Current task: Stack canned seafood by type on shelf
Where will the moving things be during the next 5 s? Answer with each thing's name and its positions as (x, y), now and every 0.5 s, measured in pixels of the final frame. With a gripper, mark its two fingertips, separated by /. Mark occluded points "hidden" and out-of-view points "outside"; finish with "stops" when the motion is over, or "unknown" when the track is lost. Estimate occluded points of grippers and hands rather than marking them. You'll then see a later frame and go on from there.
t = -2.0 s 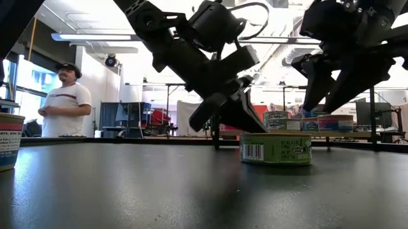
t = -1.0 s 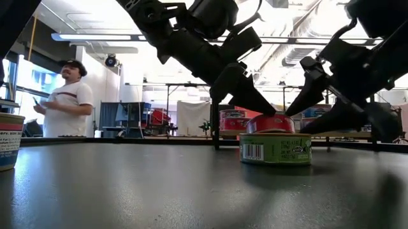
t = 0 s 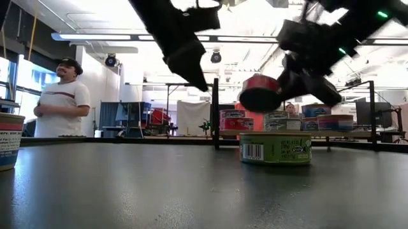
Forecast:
red seafood can: (260, 94) (245, 103) (239, 110) stops
green seafood can: (275, 149) (275, 149) (275, 149) (275, 149) (275, 149) (275, 149) (275, 149) (274, 148) (274, 143) (282, 136) (291, 112)
left gripper: (205, 91)/(208, 88) (180, 100)/(183, 97) (176, 101)/(179, 98) (176, 101)/(179, 97) (192, 100)/(195, 96) (225, 100)/(229, 94) (255, 106)/(259, 99) (265, 137)/(270, 129) (276, 135)/(281, 128) (286, 122)/(290, 116) (275, 113)/(279, 108)
right gripper: (271, 86)/(271, 102) (254, 95)/(256, 109) (246, 102)/(251, 116) (245, 94)/(251, 108) (267, 87)/(272, 97) (299, 88)/(304, 95) (328, 90)/(337, 93) (343, 95)/(378, 91) (309, 113)/(348, 126) (294, 111)/(306, 146) (295, 92)/(293, 126)

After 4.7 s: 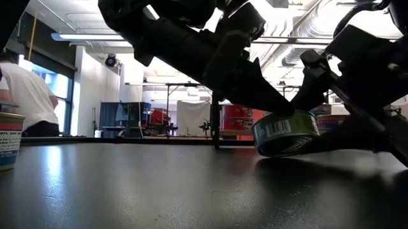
green seafood can: (286, 134) (294, 98) (297, 75) (286, 103) (285, 111) stops
blue seafood can: (5, 142) (5, 142) (5, 142) (5, 142) (5, 142) (5, 142) (3, 142) (80, 142) (160, 141) (172, 141) (195, 140)
left gripper: (290, 116)/(294, 111) (264, 110)/(269, 105) (243, 106)/(248, 100) (242, 105)/(247, 99) (243, 104)/(247, 99) (182, 92)/(187, 89) outside outside (173, 113)/(178, 106) (176, 133)/(181, 125) (196, 127)/(200, 121)
right gripper: (291, 107)/(290, 152) (298, 81)/(295, 109) (301, 66)/(297, 81) (290, 94)/(285, 109) (286, 99)/(286, 114) (280, 92)/(285, 101) (287, 83)/(291, 87) (293, 81)/(296, 85) (290, 95)/(296, 100) (283, 113)/(301, 120) (281, 108)/(307, 119)

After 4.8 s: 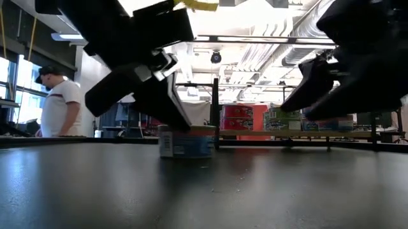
blue seafood can: (187, 142) (208, 136) (229, 130) (235, 128) (240, 126) (269, 109) (337, 69) (346, 74) (341, 89) (336, 103) (335, 105)
left gripper: (187, 132)/(191, 126) (209, 120)/(214, 114) (231, 108)/(237, 101) (237, 103)/(243, 96) (243, 97)/(248, 90) (236, 95)/(240, 88) (214, 97)/(219, 92) (210, 98)/(214, 92) stops
right gripper: (281, 109)/(307, 118) (280, 106)/(307, 120) (279, 102)/(308, 122) (263, 103)/(295, 143) (254, 98)/(265, 144) (277, 83)/(272, 118) (337, 46)/(331, 73) (345, 54)/(340, 78) (339, 75)/(337, 95) (333, 92)/(334, 109) (334, 95)/(335, 111)

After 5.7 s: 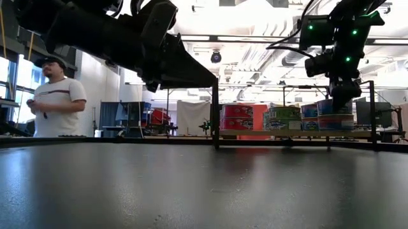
left gripper: (212, 87)/(217, 80) (189, 62)/(194, 54) (158, 67)/(162, 61) (130, 74)/(133, 70) (117, 58)/(119, 54) (102, 51)/(105, 46) (97, 54)/(100, 49) stops
right gripper: (334, 98)/(336, 112) (317, 75)/(319, 80) (325, 52)/(328, 55) (339, 32)/(342, 37) (346, 32)/(348, 37) (347, 37)/(349, 42) (345, 40)/(347, 45) stops

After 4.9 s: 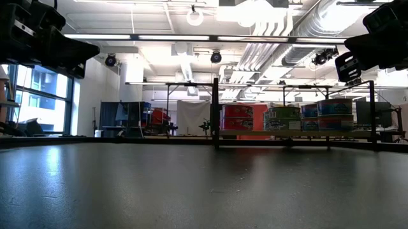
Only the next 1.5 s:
left gripper: (98, 54)/(100, 49) (98, 46)/(101, 41) (91, 40)/(94, 35) (91, 40)/(94, 35)

